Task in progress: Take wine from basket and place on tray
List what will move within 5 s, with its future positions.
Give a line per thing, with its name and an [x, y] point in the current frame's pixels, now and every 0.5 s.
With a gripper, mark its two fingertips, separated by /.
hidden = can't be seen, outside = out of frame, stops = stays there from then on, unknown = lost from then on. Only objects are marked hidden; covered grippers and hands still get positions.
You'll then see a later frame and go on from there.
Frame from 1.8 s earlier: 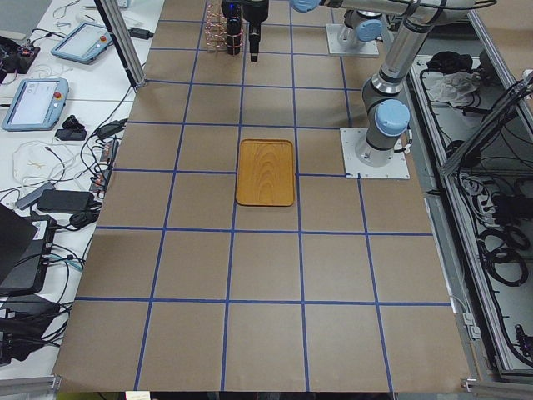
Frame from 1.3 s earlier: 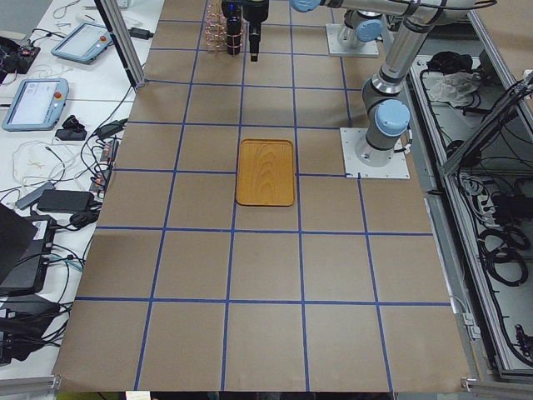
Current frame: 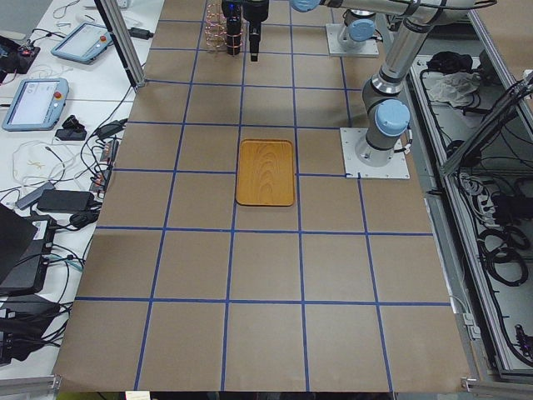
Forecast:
robot's right gripper: outside outside outside outside outside [236, 1]/outside [238, 0]/outside outside outside outside outside

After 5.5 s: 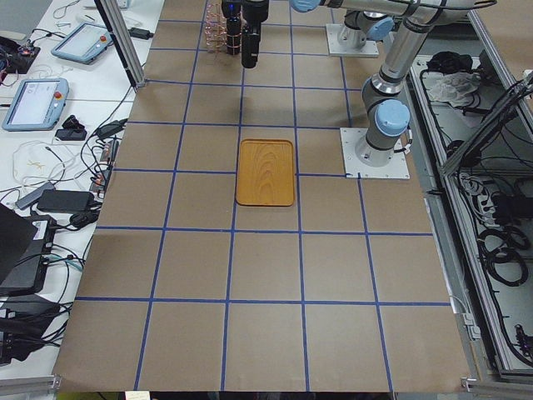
dark wine bottle: [249, 44] [248, 60] [247, 68] [247, 69] [247, 71] [247, 71] [247, 71] [247, 71] [247, 71] [247, 73] [247, 81]
robot's left gripper: [255, 61]/[256, 44] [255, 61]/[256, 44] [255, 61]/[256, 44] [255, 61]/[256, 44] [255, 61]/[256, 44] [254, 61]/[255, 44] [253, 60]/[251, 43] [248, 50]/[245, 35] [245, 47]/[244, 33] [246, 51]/[246, 39] [248, 50]/[248, 45]
robot's right gripper: [255, 22]/[256, 18] [253, 46]/[255, 41] [253, 51]/[254, 46] [249, 49]/[251, 39] [237, 7]/outside outside stops

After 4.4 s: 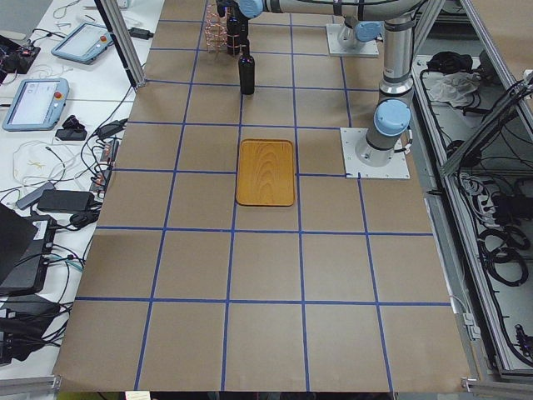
dark wine bottle: [247, 71] [247, 78] [247, 86] [252, 109] [263, 146] [268, 151] [272, 155] stops
robot's left gripper: [245, 50]/[245, 37] [248, 50]/[248, 45] [247, 57]/[247, 52] [243, 87]/[243, 81] [265, 131]/[266, 124] [274, 142]/[274, 134] [272, 142]/[273, 131] [267, 118]/[269, 97] [266, 67]/[263, 48] [268, 57]/[264, 39] [268, 56]/[265, 39]

